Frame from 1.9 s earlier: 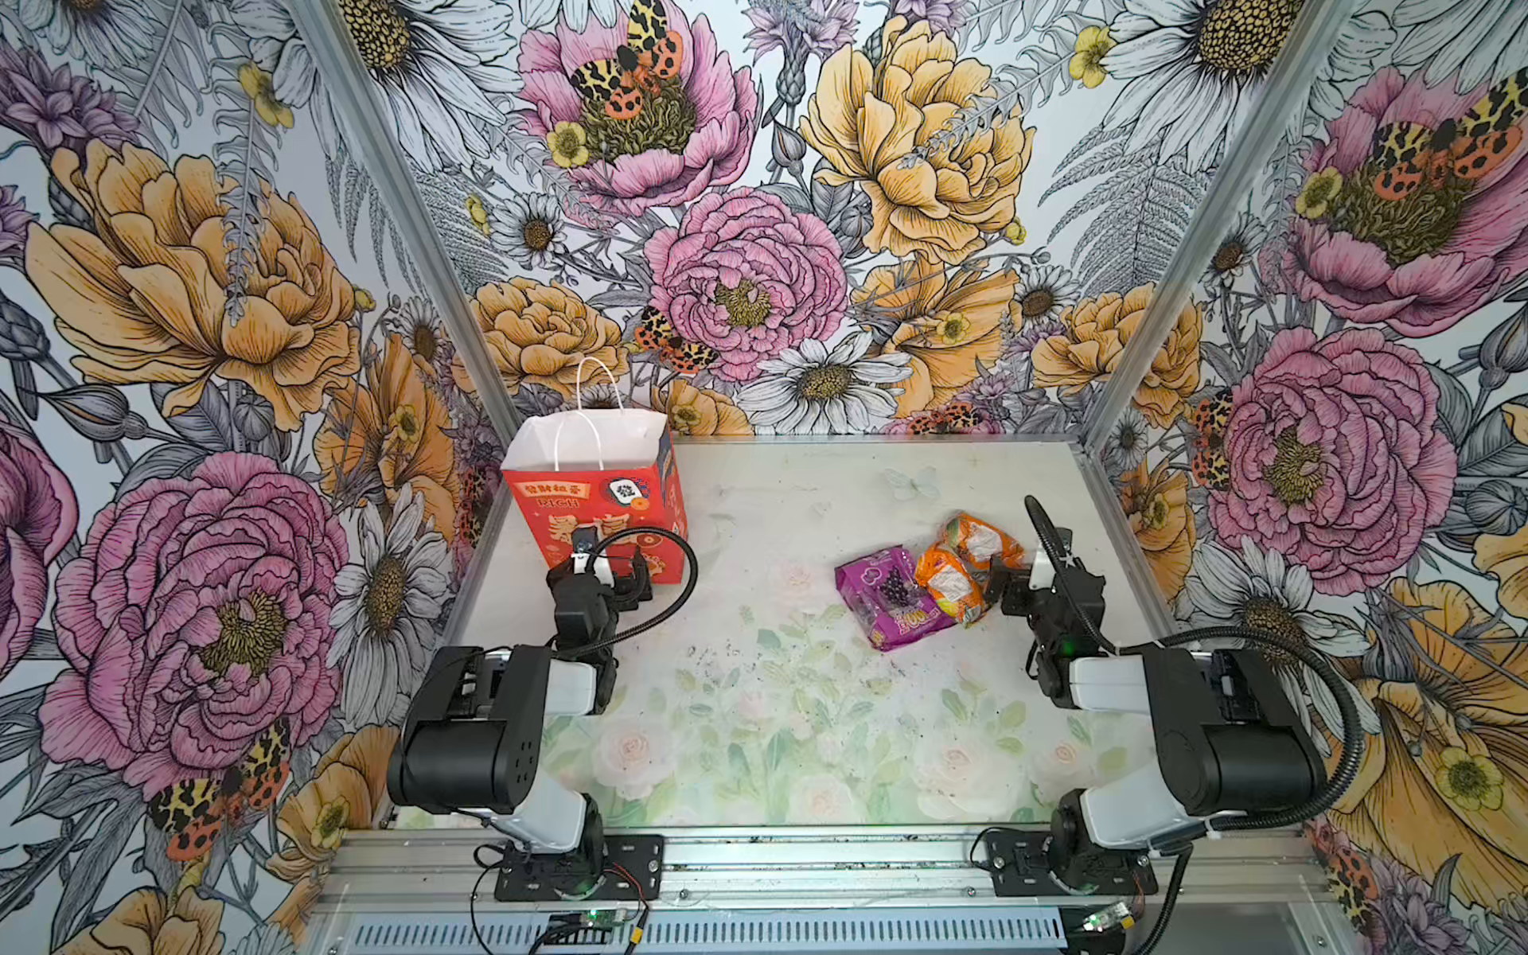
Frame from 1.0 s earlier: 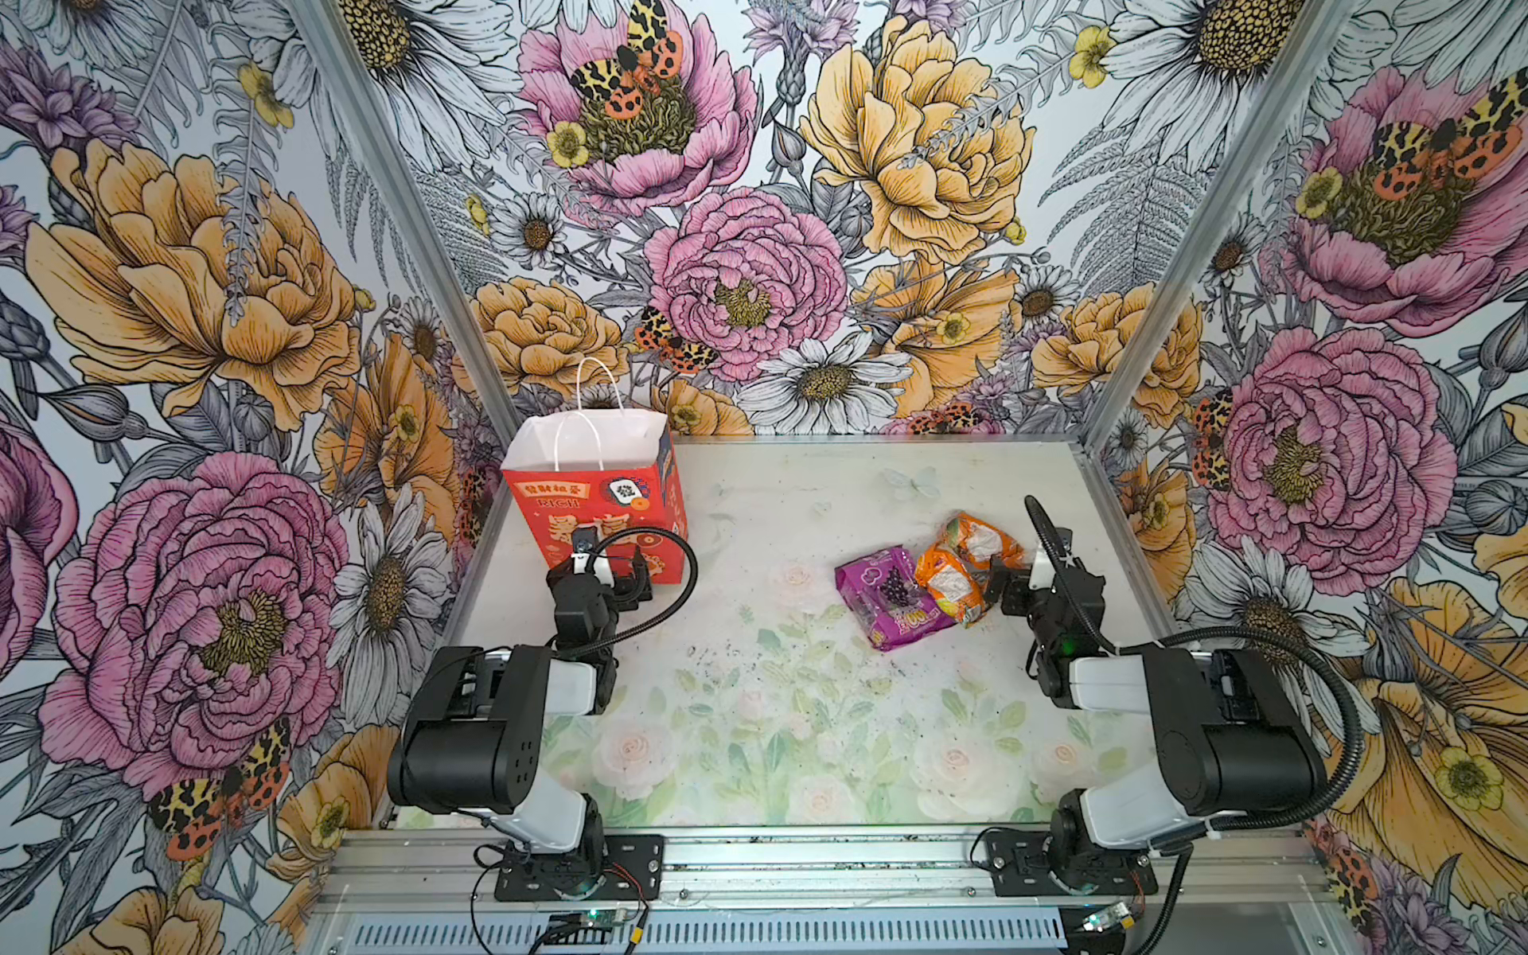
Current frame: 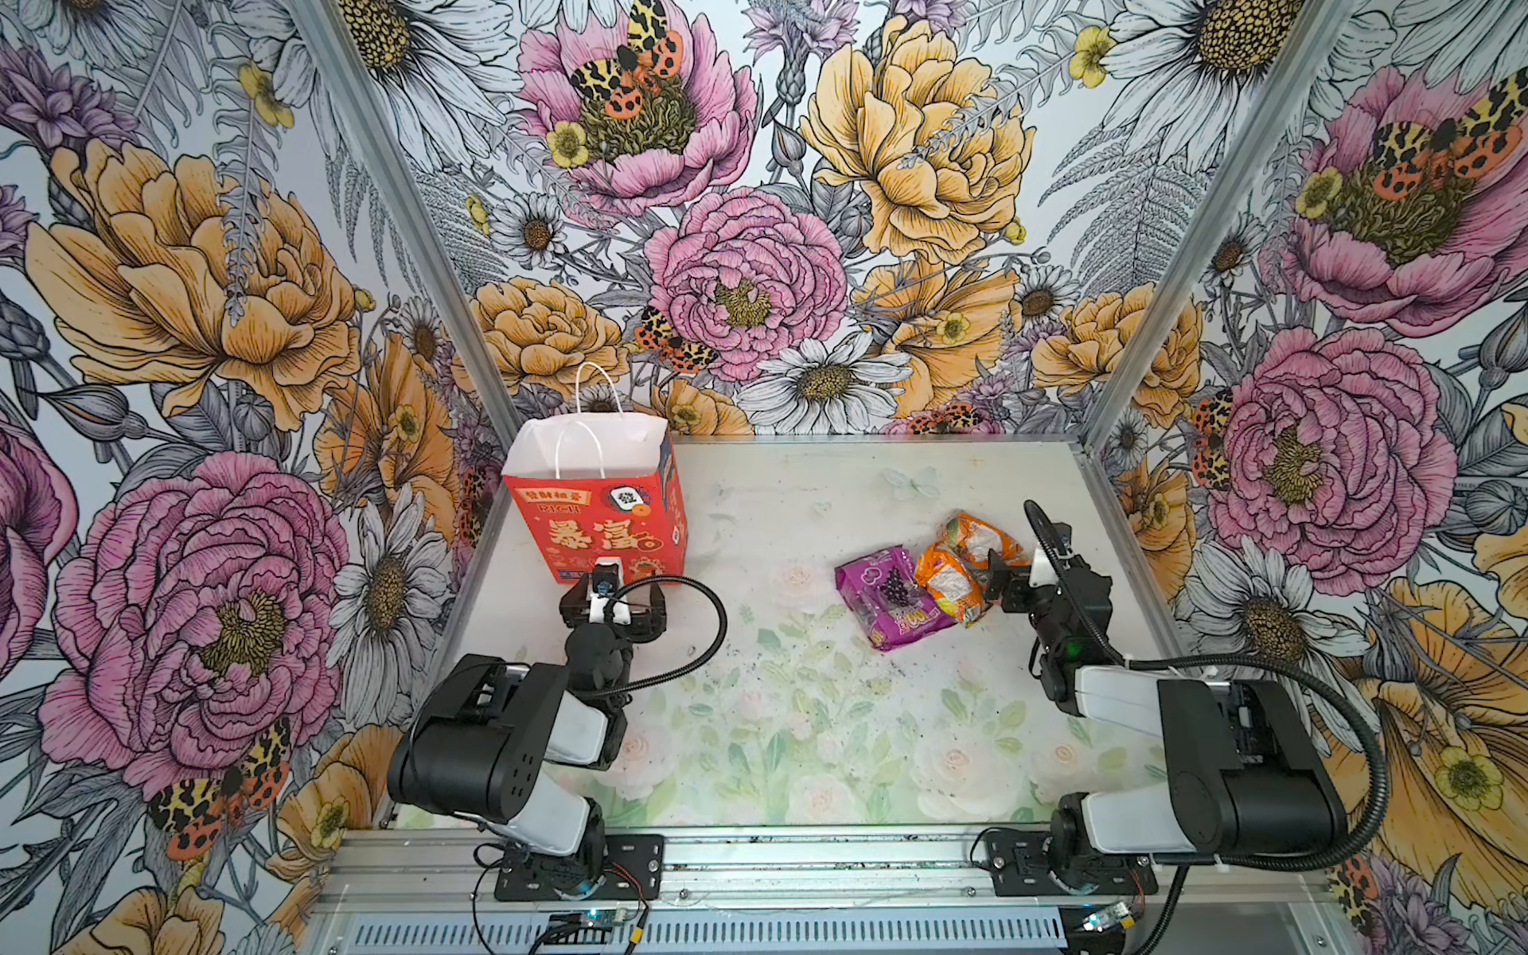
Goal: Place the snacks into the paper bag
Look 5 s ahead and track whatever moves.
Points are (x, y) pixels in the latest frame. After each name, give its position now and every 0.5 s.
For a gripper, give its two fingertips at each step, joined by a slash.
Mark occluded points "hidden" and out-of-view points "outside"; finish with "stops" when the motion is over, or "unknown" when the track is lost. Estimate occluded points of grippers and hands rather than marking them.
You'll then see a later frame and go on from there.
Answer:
red paper bag: (597, 497) (599, 497) (599, 497) (599, 497) (599, 497) (601, 497) (602, 498) (604, 499) (619, 492) (660, 488) (721, 494)
robot's left gripper: (591, 575)/(654, 574) (555, 531)/(627, 517) (466, 531)/(520, 476) (491, 496)/(526, 437) (522, 503)/(546, 442) (529, 506)/(549, 448) (533, 493)/(544, 462) (537, 492)/(544, 474) (546, 484)/(546, 483) (595, 452)/(595, 451) (674, 437)/(675, 436)
robot's right gripper: (990, 553)/(1050, 554) (971, 522)/(1028, 516) (919, 500)/(967, 480) (881, 521)/(926, 495) (878, 525)/(924, 498) (879, 528)/(924, 499) (879, 530)/(923, 502) (882, 535)/(924, 508) (882, 535)/(924, 507) (884, 531)/(927, 508) (886, 509)/(932, 491)

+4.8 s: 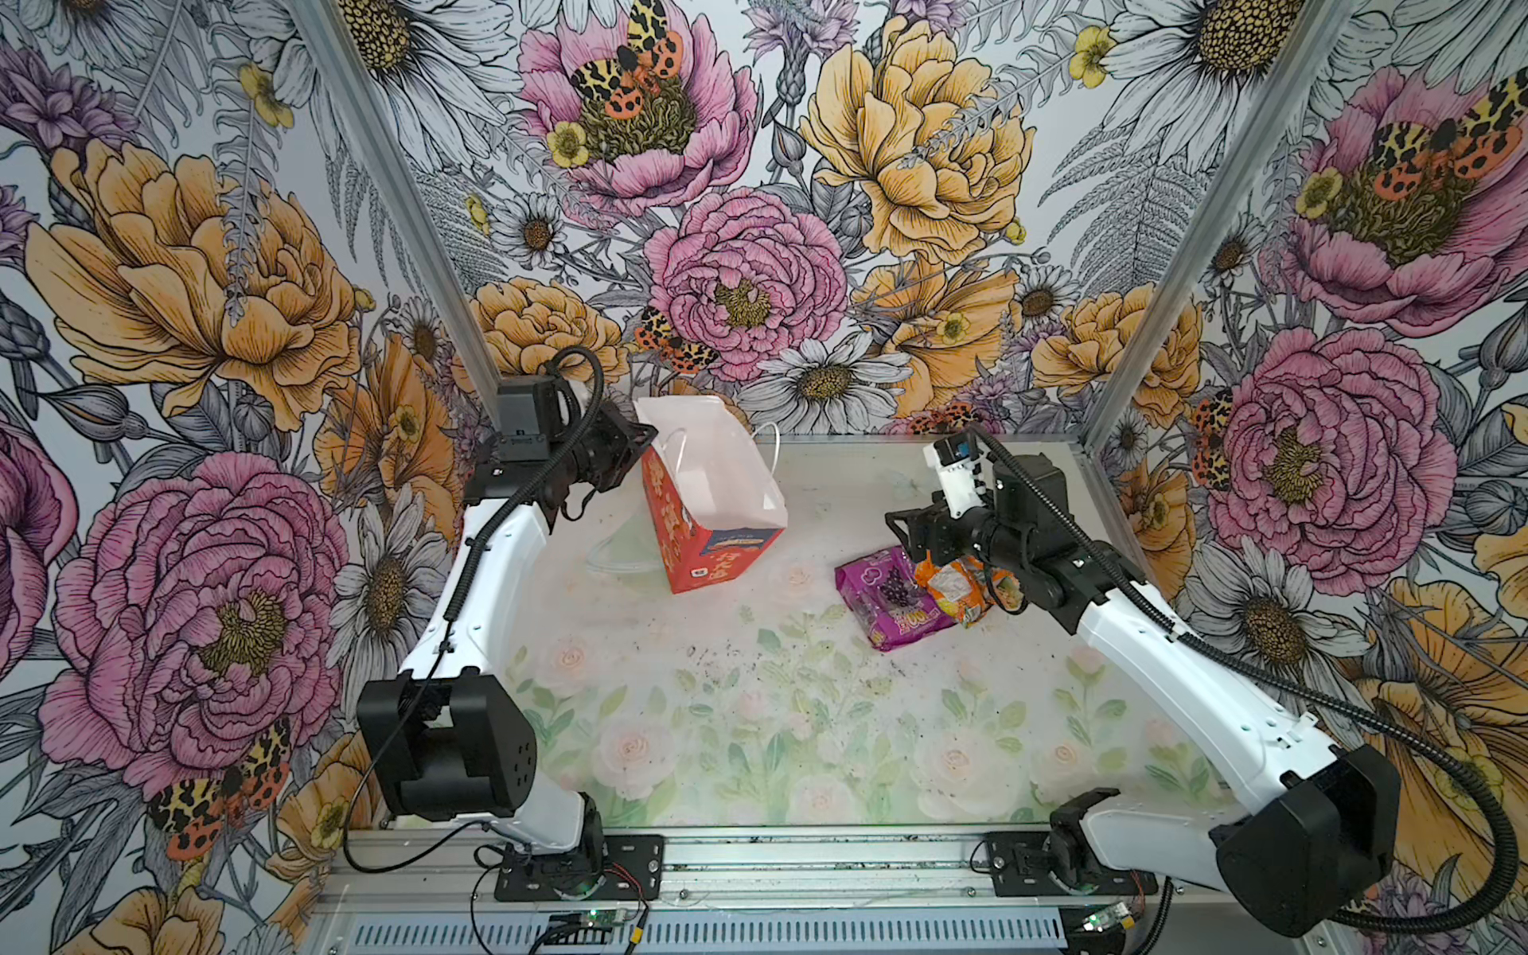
red paper bag: (709, 489) (739, 501) (756, 517) (755, 530) stops
robot's left gripper: (655, 432)/(655, 431) (703, 446)/(703, 445) (703, 470)/(710, 458) (689, 484)/(712, 440) (615, 489)/(643, 440) (608, 568)/(642, 519) (627, 579)/(655, 531) (632, 570)/(660, 525) (633, 569)/(660, 524) (636, 564)/(663, 520) (640, 558)/(665, 514)
robot's right gripper: (887, 518)/(931, 499) (882, 504)/(927, 490) (879, 505)/(925, 495) (877, 508)/(923, 499) (873, 522)/(922, 512) (863, 567)/(918, 557) (856, 595)/(912, 580) (856, 612)/(907, 593) (869, 604)/(895, 594) (861, 599)/(879, 593) (861, 591)/(876, 588)

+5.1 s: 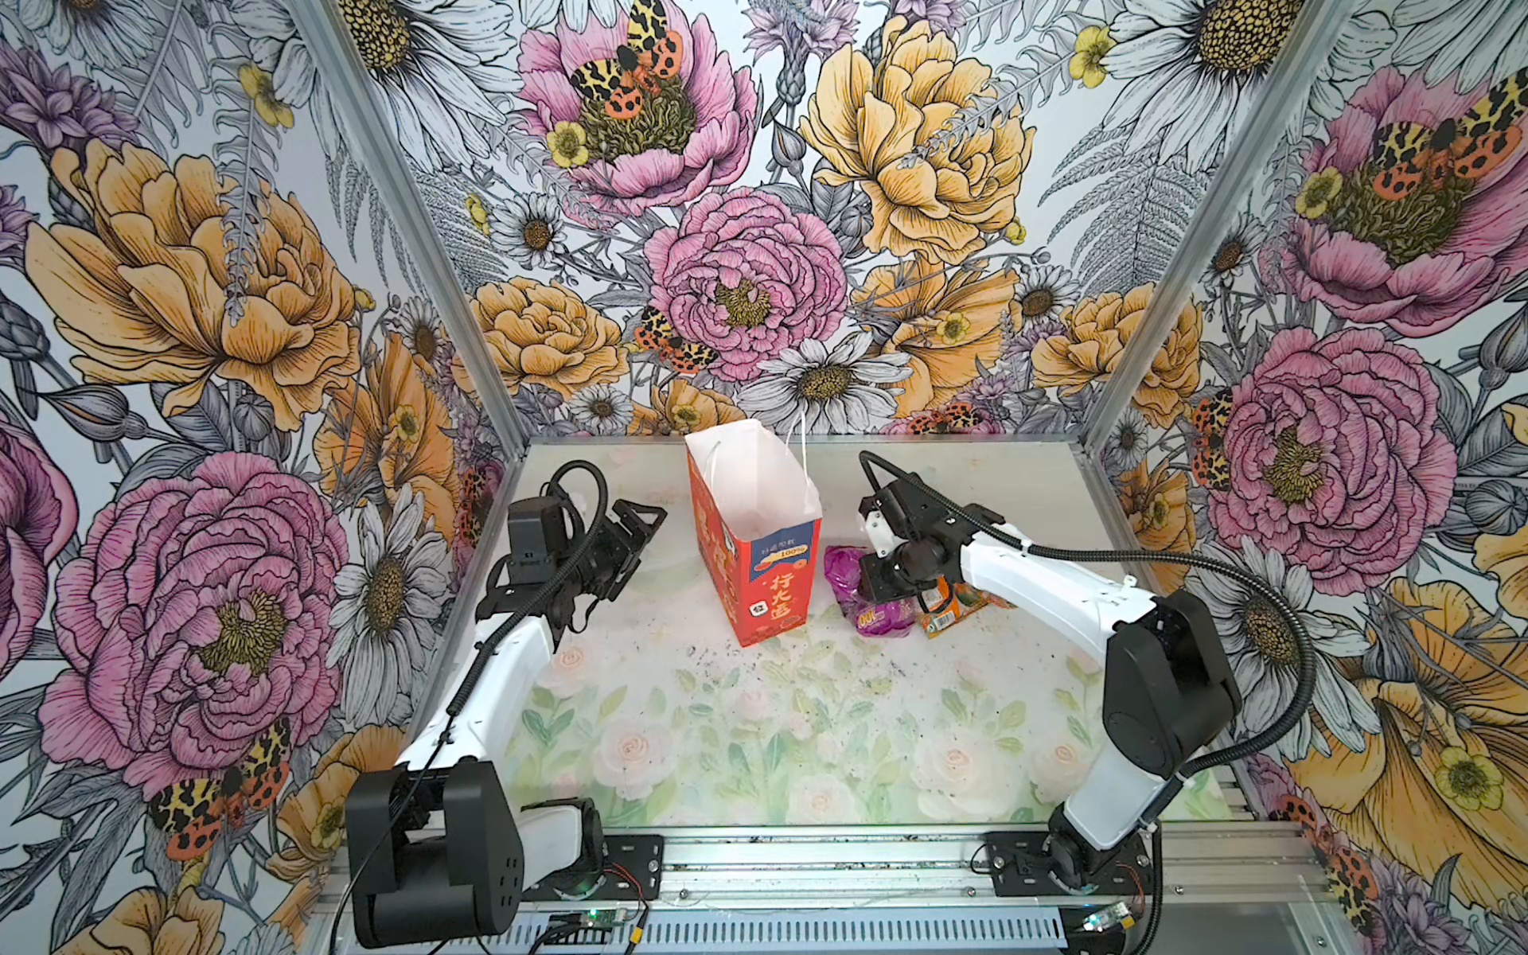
purple snack packet: (869, 590) (879, 569) (891, 542) (914, 454) (885, 403) (804, 394) (769, 404) (762, 430) (756, 455) (754, 467) (754, 470)
robot's right gripper: (862, 590)/(876, 587) (873, 570)/(885, 569) (888, 544)/(898, 544) (914, 453)/(923, 453) (892, 392)/(899, 392) (797, 383)/(803, 381) (765, 400)/(771, 399) (762, 427)/(767, 426) (751, 454)/(757, 453) (749, 463)/(754, 462) (751, 466)/(757, 465)

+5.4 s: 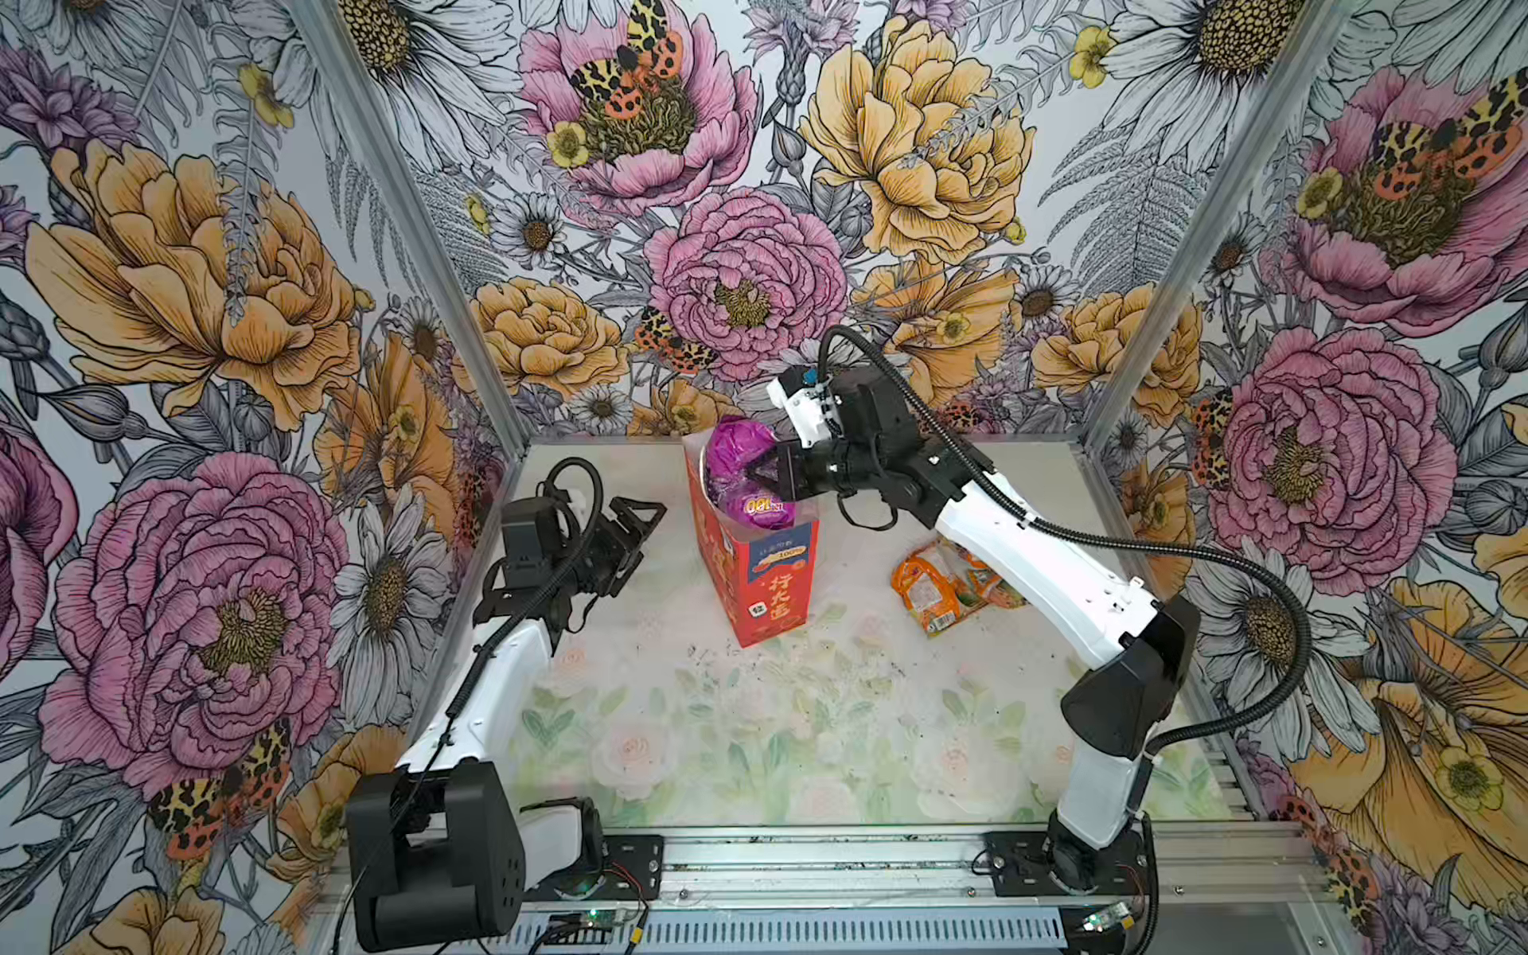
purple snack packet: (750, 473) (748, 534) (747, 575) stops
robot's left gripper: (642, 552)/(664, 509) (643, 552)/(664, 508) (644, 552)/(665, 509) (641, 554)/(663, 511) (640, 551)/(662, 508) (639, 550)/(661, 506) (639, 550)/(661, 506) (639, 549)/(661, 506) (638, 548)/(660, 504) (639, 547)/(660, 503) (658, 525)/(683, 481)
robot's right gripper: (746, 471)/(754, 469) (738, 465)/(752, 461) (736, 466)/(751, 462) (750, 487)/(767, 480) (812, 515)/(835, 500) (860, 542)/(902, 527) (897, 542)/(953, 541) (904, 567)/(963, 568) (907, 578)/(964, 578) stops

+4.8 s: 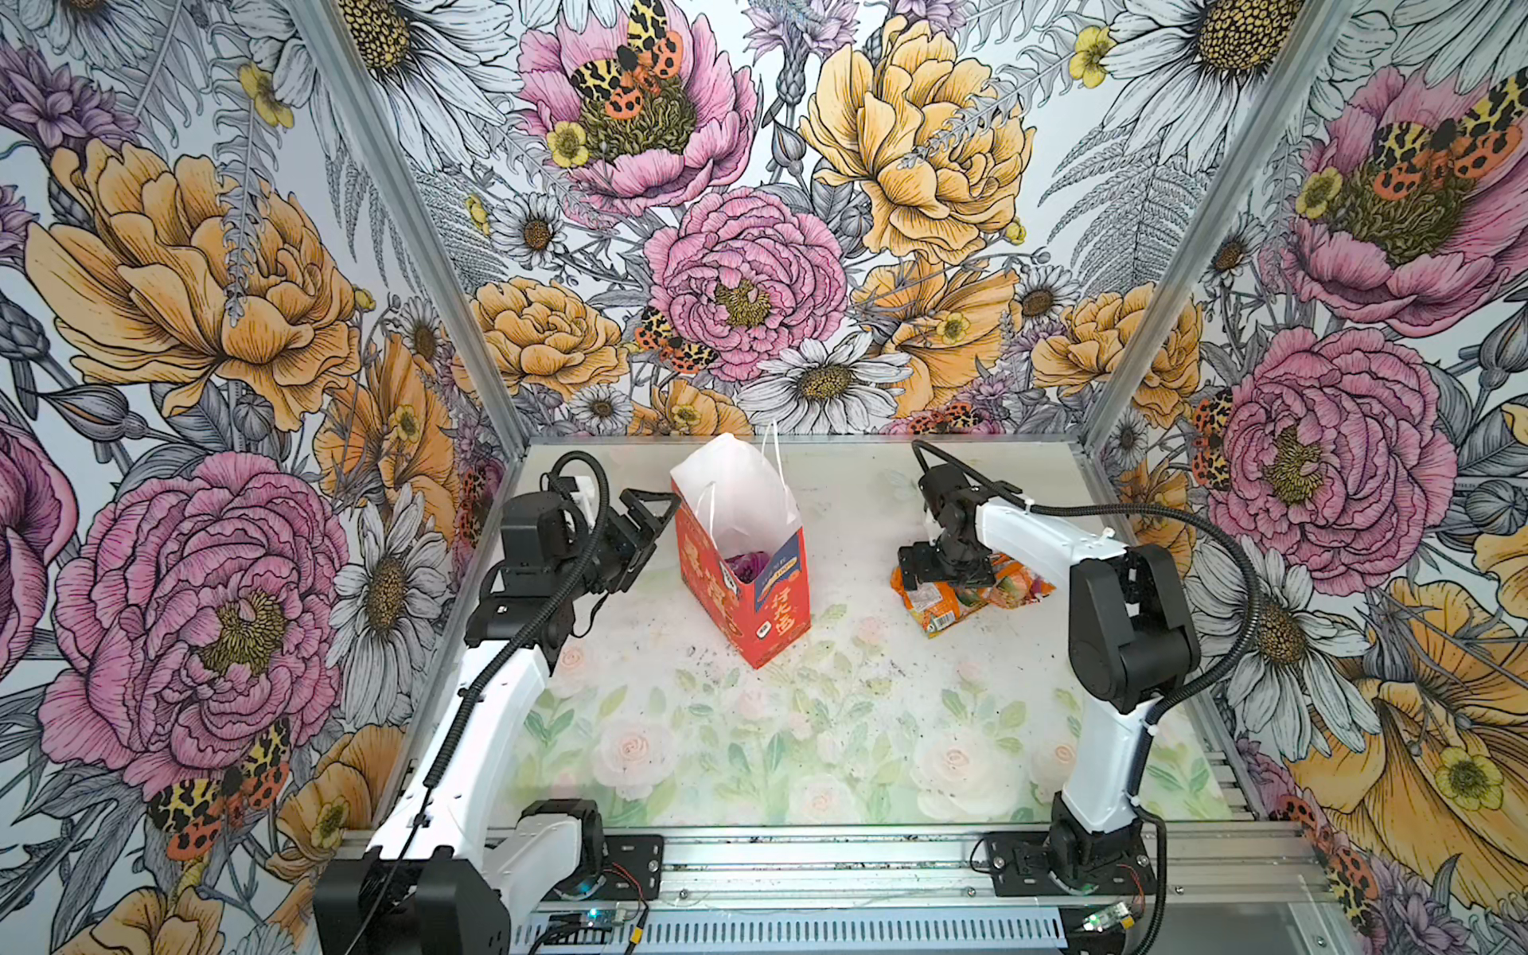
red paper bag: (742, 549) (742, 549) (742, 549) (742, 549) (742, 549) (742, 549) (742, 549) (743, 548) (750, 542) (764, 530) (786, 527)
purple snack packet: (747, 575) (747, 575) (747, 575) hidden hidden hidden (747, 575) (747, 574) (747, 573) hidden (790, 547)
robot's left gripper: (655, 543)/(679, 500) (662, 530)/(688, 483) (656, 529)/(690, 480) (688, 511)/(746, 471) (673, 537)/(735, 498) (692, 551)/(750, 517) (697, 552)/(729, 531) (708, 544)/(712, 541) (717, 536)/(719, 536) (739, 513)/(740, 513) (758, 503)/(759, 503)

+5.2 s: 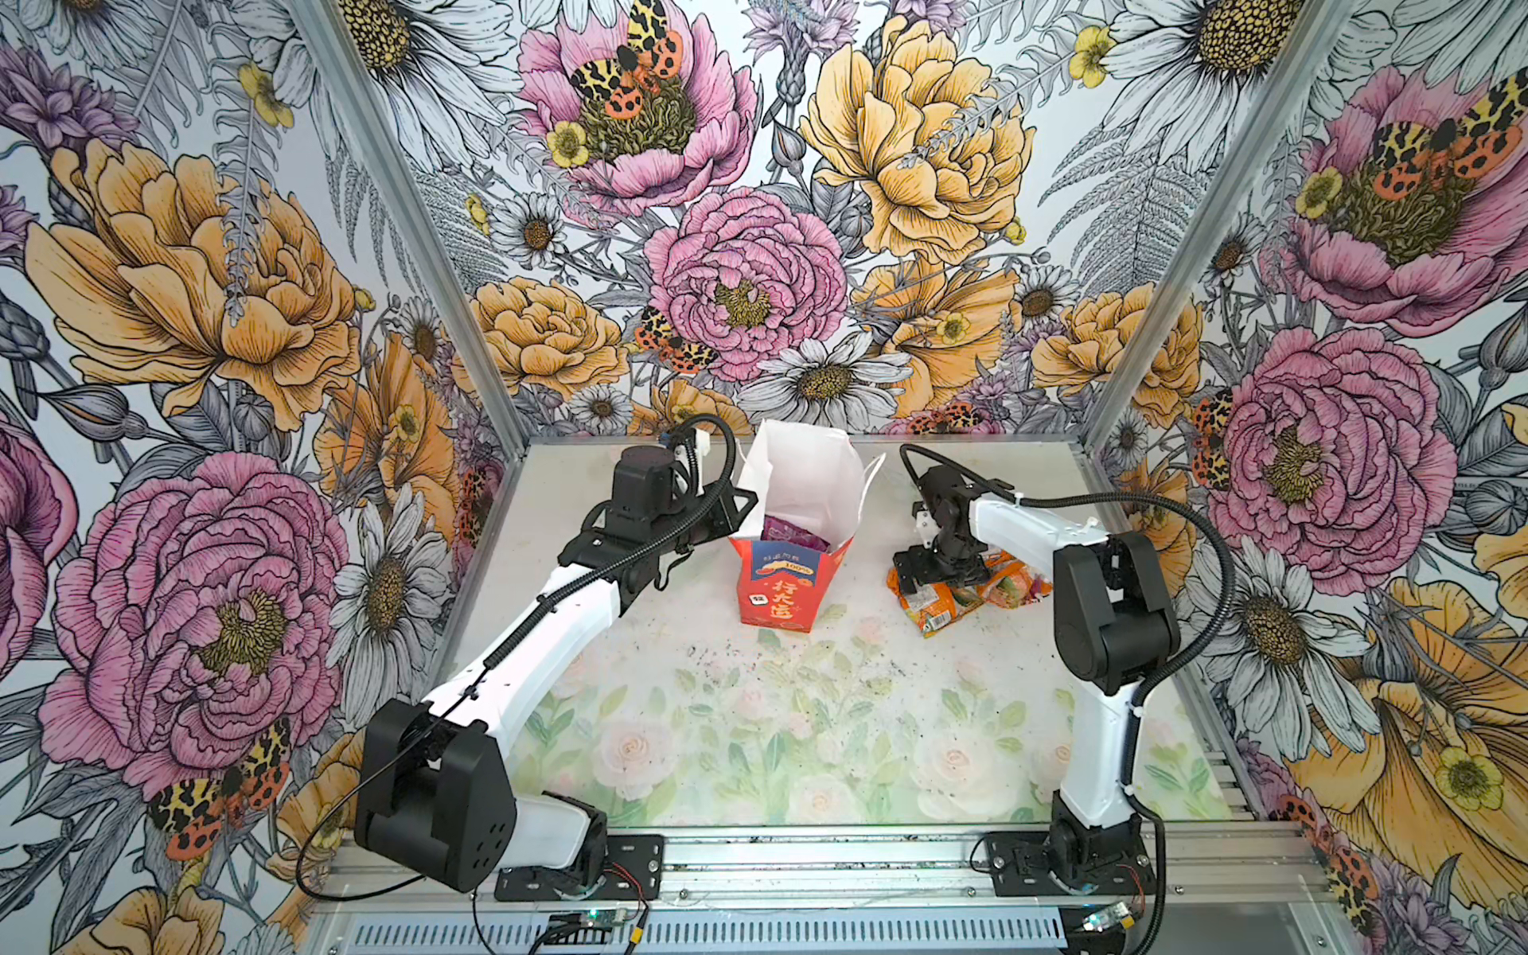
orange snack packet: (933, 590) (930, 588) (927, 586) (920, 563) (920, 490) (863, 427) (811, 418) (790, 439) (772, 460) (767, 475) (769, 482)
robot's right gripper: (902, 592)/(955, 585) (908, 595)/(940, 590) (916, 590)/(926, 590) (906, 567)/(916, 568) (915, 484)/(926, 486) (855, 417)/(865, 417) (763, 416)/(774, 416) (761, 431)/(774, 431) (771, 451)/(783, 450) (763, 472)/(775, 471) (766, 482)/(779, 480)

